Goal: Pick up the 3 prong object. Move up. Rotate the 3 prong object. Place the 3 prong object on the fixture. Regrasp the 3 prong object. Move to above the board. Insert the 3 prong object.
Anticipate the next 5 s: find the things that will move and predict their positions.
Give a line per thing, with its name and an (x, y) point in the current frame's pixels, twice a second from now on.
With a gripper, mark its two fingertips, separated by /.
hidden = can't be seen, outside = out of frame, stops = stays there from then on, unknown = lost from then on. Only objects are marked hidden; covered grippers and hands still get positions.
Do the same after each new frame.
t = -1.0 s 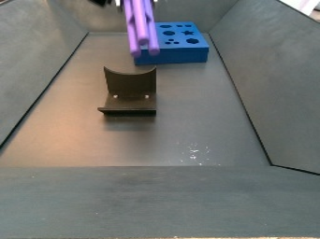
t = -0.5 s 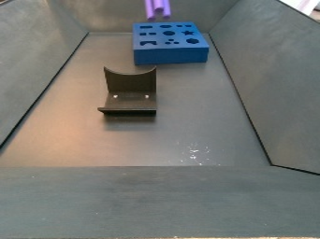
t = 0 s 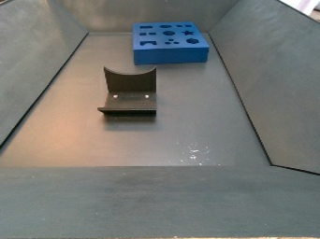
purple three-prong object: hidden hidden hidden hidden hidden (169, 5) (166, 15) (164, 18) (168, 20) (174, 21) (171, 21)
gripper: outside outside outside outside outside outside outside outside outside (175, 2)/(183, 4) (172, 2)/(180, 5)

